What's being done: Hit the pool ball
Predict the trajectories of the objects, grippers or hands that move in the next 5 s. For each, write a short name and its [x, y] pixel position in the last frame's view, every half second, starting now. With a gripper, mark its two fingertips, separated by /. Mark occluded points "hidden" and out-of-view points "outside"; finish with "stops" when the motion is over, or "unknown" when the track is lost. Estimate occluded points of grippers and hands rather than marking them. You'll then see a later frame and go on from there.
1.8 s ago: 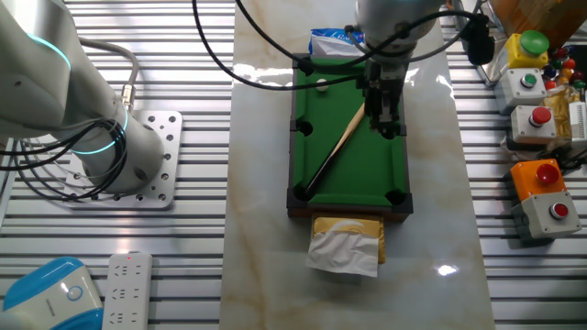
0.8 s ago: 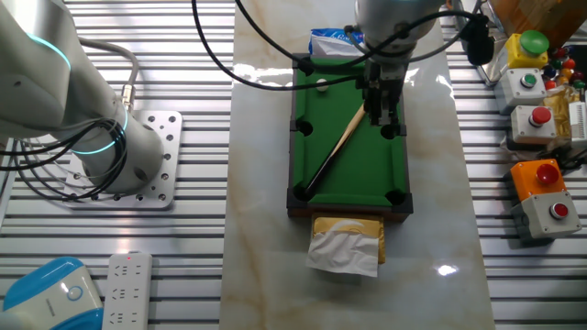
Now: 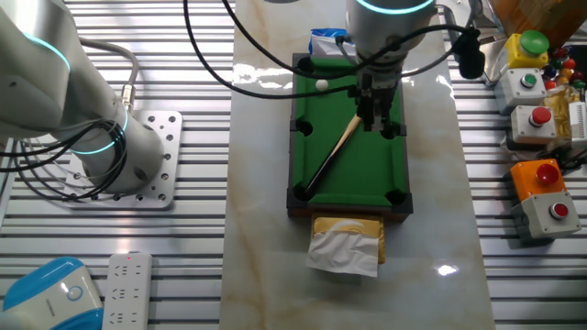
gripper: [369, 126]/[369, 126] [374, 126]/[374, 126] [385, 142]/[385, 142] [388, 152]/[388, 152] [374, 139]/[374, 139] [369, 134]/[369, 134] [369, 131]/[369, 131] [365, 127]/[372, 134] [362, 128]/[369, 134] [349, 133]/[363, 146] [338, 142]/[352, 155]

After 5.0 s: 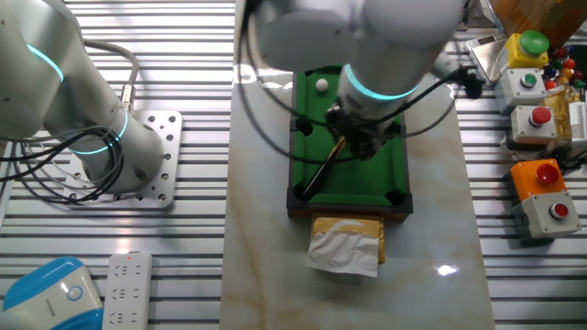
wooden pool cue with black handle: [348, 132] [348, 132] [348, 132] [348, 132] [347, 131] [345, 129] [342, 136] [344, 156] [350, 180] [356, 190] [359, 184]
gripper: [338, 142]/[352, 155] [329, 148]/[343, 160] [325, 150]/[340, 161] [326, 154]/[336, 159] [328, 154]/[335, 158] [329, 153]/[336, 157] [331, 161]/[339, 164] [339, 194]/[347, 196] [355, 223]/[364, 222] [372, 227]/[380, 224] [378, 218]/[386, 214]

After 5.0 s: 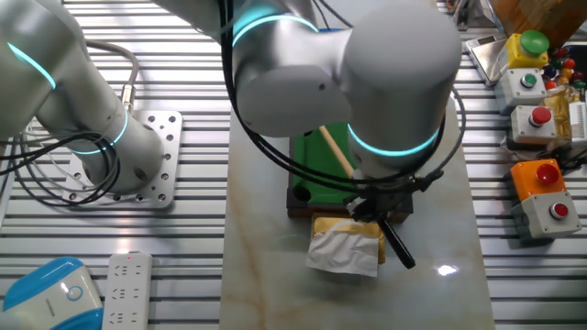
wooden pool cue with black handle: [359, 184] [370, 181] [373, 179] [372, 175] [368, 157] [364, 160] [359, 162] [353, 159] [349, 153] stops
gripper: [378, 218]/[386, 214] [386, 214]/[393, 211] [387, 212]/[395, 209] [386, 206]/[393, 203] [381, 188]/[388, 186] [374, 186]/[381, 183] [376, 192]/[383, 189] [364, 187]/[372, 184] [358, 176]/[366, 173] stops

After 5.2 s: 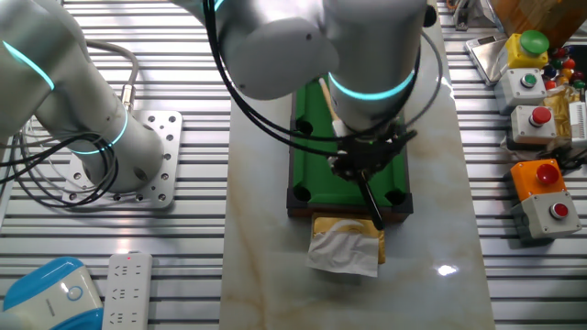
gripper: [360, 181]/[367, 178] [361, 186]/[368, 183] [356, 184]/[363, 180] [356, 184]/[362, 180] [353, 177]/[362, 171] [353, 173]/[386, 149] [396, 142]/[444, 119] [399, 129]/[454, 122] [402, 116]/[458, 134] [413, 111]/[446, 143] [419, 108]/[436, 147]

